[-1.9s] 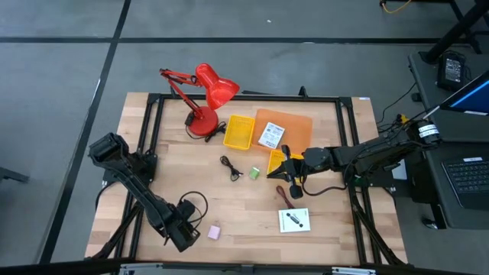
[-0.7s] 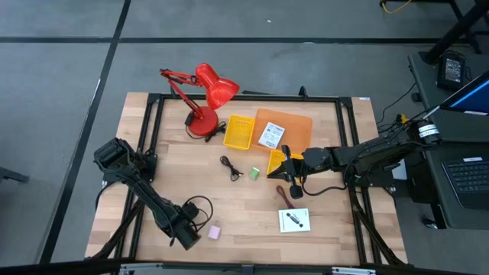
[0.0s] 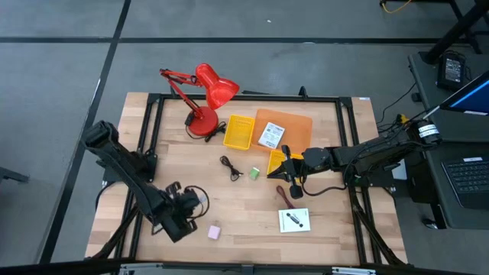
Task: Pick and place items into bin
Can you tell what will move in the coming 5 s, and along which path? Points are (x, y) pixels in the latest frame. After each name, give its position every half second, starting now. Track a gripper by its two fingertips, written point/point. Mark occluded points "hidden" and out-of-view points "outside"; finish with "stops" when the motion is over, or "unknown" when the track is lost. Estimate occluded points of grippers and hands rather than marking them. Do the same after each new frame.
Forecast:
coiled light grey cable: (199, 201) (200, 187) (210, 185) (218, 182) (222, 178) (224, 171) (229, 160) (239, 148) (241, 136) (241, 132) (240, 126)
robot's left gripper: (194, 207)/(194, 208) (198, 185)/(198, 186) (211, 188)/(211, 190) (222, 182)/(221, 183) (225, 181)/(224, 182) (227, 169)/(227, 170) (228, 158)/(228, 159) (242, 151)/(243, 152) (241, 138)/(241, 139) (238, 130)/(239, 131) (238, 129)/(239, 131)

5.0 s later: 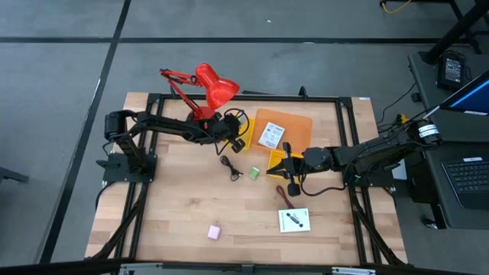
robot's left gripper: (238, 129)/(239, 131) (237, 127)/(240, 130) (244, 136)/(245, 138) (252, 165)/(252, 166) (250, 181)/(250, 181) (231, 184)/(231, 184) (221, 182)/(221, 182) (221, 182)/(220, 182) (221, 182)/(221, 182) (220, 184)/(220, 184) (219, 186)/(219, 186)
robot's right gripper: (267, 172)/(267, 172) (267, 172)/(267, 172) (267, 173)/(267, 173) (268, 174)/(268, 174) (269, 178)/(269, 178) (269, 178)/(269, 178) (268, 177)/(268, 177) (264, 171)/(264, 169) (256, 169)/(256, 158) (253, 175)/(250, 164) (257, 180)/(252, 170)

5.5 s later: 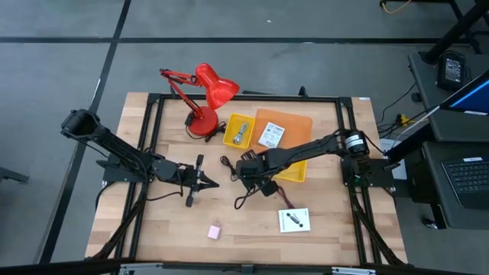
green charger plug: hidden hidden hidden hidden hidden hidden (263, 163) (276, 160) (280, 157) (284, 153) (287, 152)
robot's right gripper: (257, 181)/(251, 172) (258, 182)/(252, 173) (258, 180)/(254, 174) (257, 179)/(255, 174) (252, 173)/(249, 167) (251, 167)/(250, 160) (258, 168)/(258, 161) (273, 165)/(273, 158) (278, 165)/(278, 158) (280, 155)/(282, 149) (284, 157)/(287, 151)

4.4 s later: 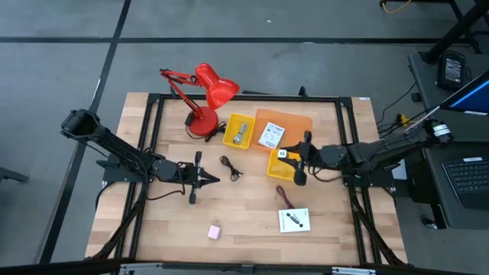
green charger plug: (283, 154) (287, 152) hidden hidden hidden hidden hidden hidden (287, 163) stops
robot's right gripper: (279, 157)/(280, 151) (284, 155)/(286, 150) (282, 166)/(284, 160) (281, 169)/(283, 163) (281, 170)/(283, 164) (280, 170)/(283, 163) (277, 167)/(279, 162) (277, 170)/(277, 170) (280, 182)/(280, 181) (282, 189)/(283, 189) (300, 201)/(300, 201)

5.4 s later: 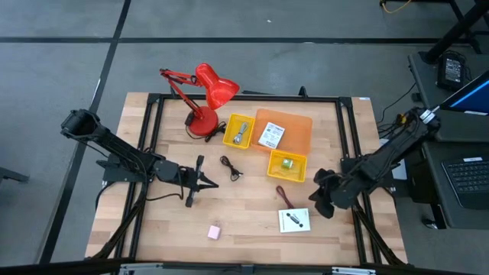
robot's right gripper: (311, 199)/(311, 199) (311, 197)/(311, 197) (312, 197)/(313, 196) (311, 201)/(313, 195) (309, 208)/(311, 200) (306, 212)/(308, 203) (304, 213)/(306, 206) (305, 215)/(306, 208) (303, 216)/(304, 209) (304, 213)/(304, 212) (303, 214)/(303, 213)

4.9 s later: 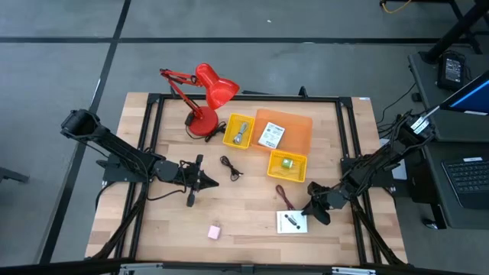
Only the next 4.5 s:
white and green product box: (292, 222) (291, 223) (288, 226) (284, 225) (280, 204) (277, 177) (276, 156) (274, 134) (283, 127) (289, 130)
robot's left gripper: (219, 185)/(219, 185) (219, 185)/(219, 185) (219, 184)/(219, 184) (219, 183)/(219, 184) (219, 183)/(219, 184) (219, 183)/(219, 184) (219, 183)/(219, 183) (220, 172)/(220, 173) (221, 170)/(221, 170) (222, 163)/(222, 163)
robot's right gripper: (303, 213)/(303, 213) (302, 215)/(302, 214) (300, 218)/(300, 217) (296, 216)/(296, 215) (294, 196)/(294, 195) (293, 175)/(293, 174) (295, 156)/(295, 155) (291, 136)/(291, 135) (298, 128)/(298, 127) (305, 127)/(305, 127)

